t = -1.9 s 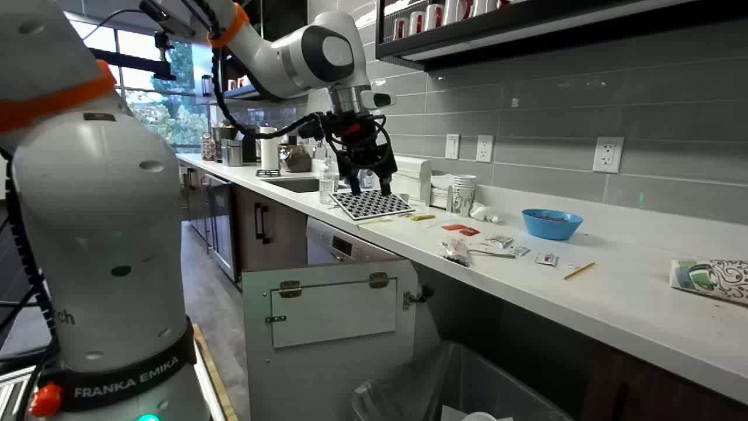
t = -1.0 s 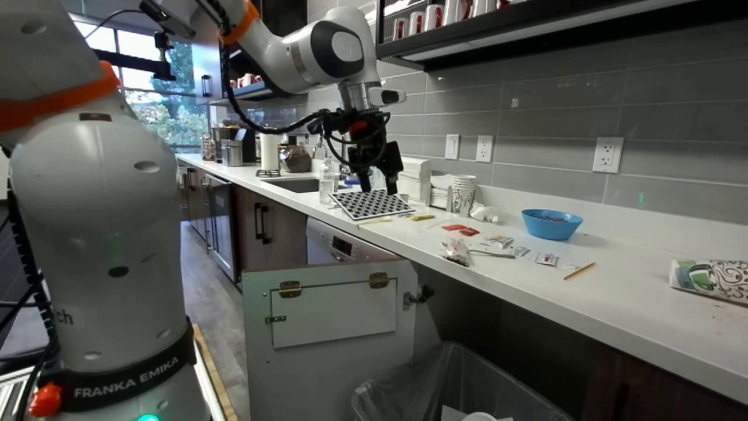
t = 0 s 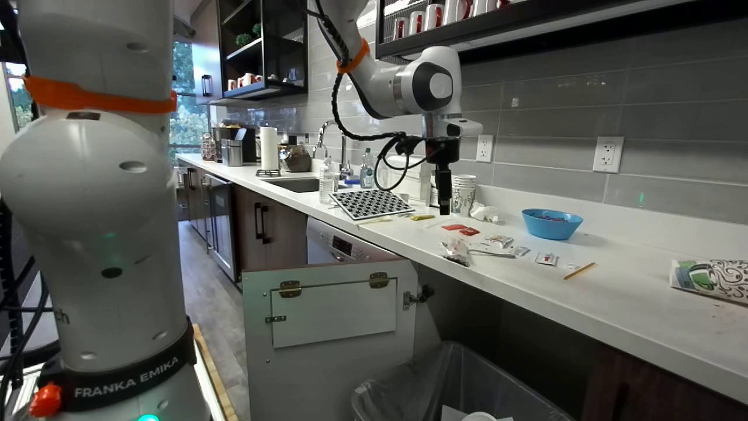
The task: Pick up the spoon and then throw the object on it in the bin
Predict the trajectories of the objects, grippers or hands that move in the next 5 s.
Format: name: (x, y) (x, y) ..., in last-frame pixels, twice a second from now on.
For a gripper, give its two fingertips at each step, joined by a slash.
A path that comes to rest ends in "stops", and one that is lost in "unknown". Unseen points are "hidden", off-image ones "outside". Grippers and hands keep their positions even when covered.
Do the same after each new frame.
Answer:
gripper: (446, 214)/(442, 204) (449, 217)/(447, 207) (456, 227)/(452, 214) (466, 235)/(459, 222) (469, 244)/(461, 230) (472, 251)/(465, 237) (472, 252)/(467, 240) (471, 251)/(467, 243) (470, 253)/(467, 246) stops

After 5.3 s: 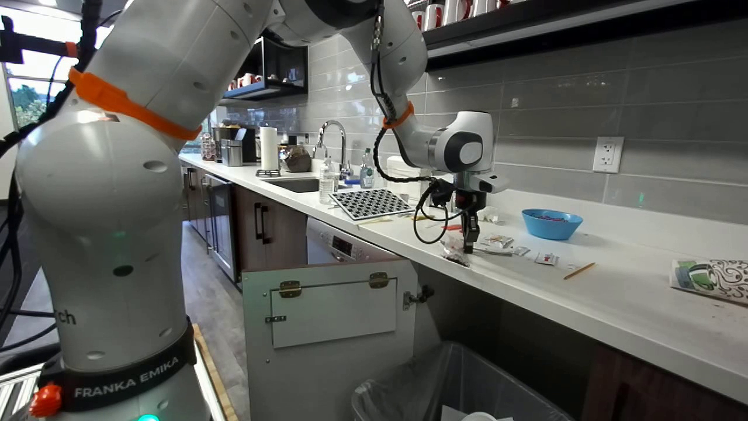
metal spoon: (476, 249) (476, 249) (474, 244) (469, 240) (462, 236) (459, 232) (457, 227) (454, 222) (451, 216) (448, 211) (445, 207)
crumpled clear and red plastic wrapper: (455, 249) (455, 249) (452, 242) (446, 235) (438, 232) (435, 227) (432, 223) (427, 218) (423, 213) (419, 210) (416, 206)
gripper: (468, 252)/(468, 250) (468, 252)/(468, 250) (467, 247)/(467, 245) (464, 243)/(463, 242) (456, 239)/(455, 238) (453, 234)/(452, 233) (450, 230)/(449, 228) (447, 226)/(447, 225) (444, 219)/(444, 217) (439, 213)/(439, 212) (436, 209)/(436, 208)

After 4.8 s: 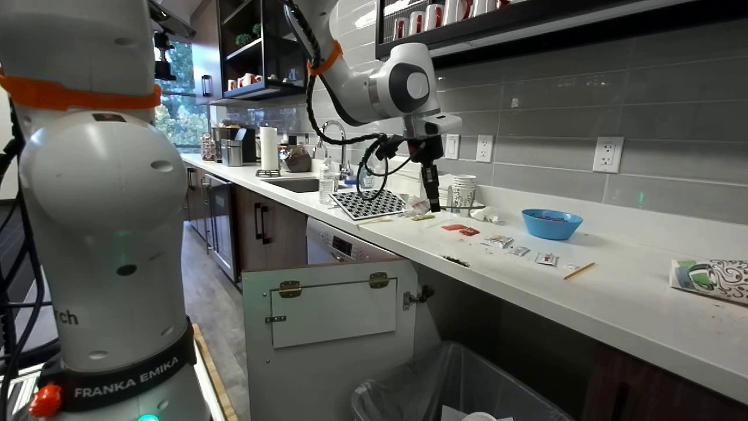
metal spoon: (445, 208) (445, 204) (445, 203) (445, 203) (447, 202) (449, 200) (451, 198) (464, 165) (459, 147) (456, 151) (452, 154)
crumpled clear and red plastic wrapper: (416, 207) (415, 204) (415, 203) (415, 203) (417, 202) (419, 200) (422, 199) (431, 179) hidden hidden hidden
gripper: (437, 211)/(436, 209) (436, 207)/(436, 206) (436, 207)/(436, 205) (436, 207)/(436, 205) (436, 207)/(436, 205) (436, 207)/(436, 205) (443, 202)/(442, 200) (455, 170)/(454, 168) (455, 154)/(454, 152) (451, 155)/(450, 152) (448, 162)/(447, 160)

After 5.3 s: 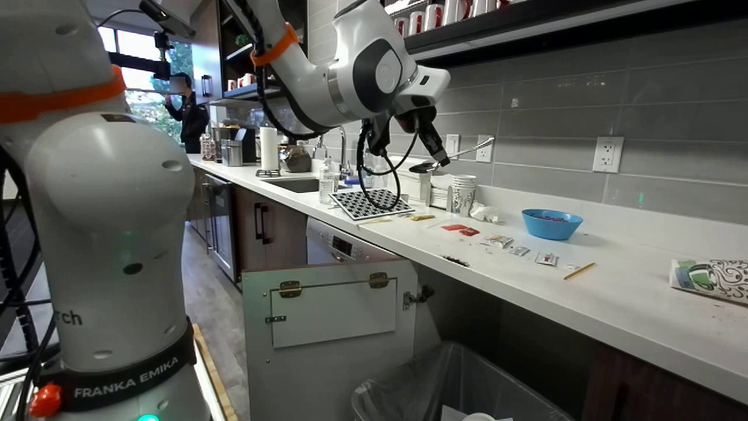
metal spoon: (450, 157) (457, 147) (463, 139) (467, 141) (477, 156) (480, 171) (483, 187) (480, 195) (480, 209) (480, 222) (479, 234)
gripper: (445, 163)/(444, 161) (456, 147)/(455, 146) (458, 146)/(456, 144) (461, 148)/(460, 147) (472, 161)/(470, 160) (476, 181)/(475, 180) (478, 190)/(476, 188) (475, 198)/(474, 196) (473, 212)/(472, 210) (473, 225)/(472, 223) (470, 238)/(470, 236)

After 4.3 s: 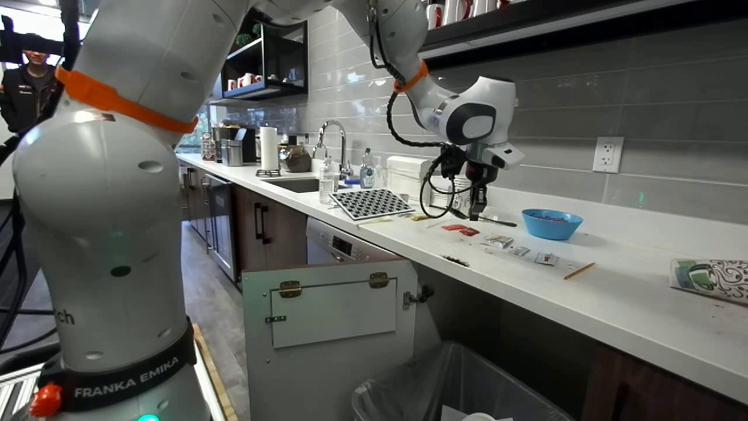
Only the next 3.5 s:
metal spoon: (480, 219) (479, 230) (478, 240) stops
gripper: (473, 220)/(473, 218) (470, 234)/(470, 232) (471, 242)/(470, 240) (471, 244)/(471, 242) (473, 247)/(473, 234) (483, 226)/(482, 208) (480, 203)/(475, 187) (467, 185)/(458, 174)

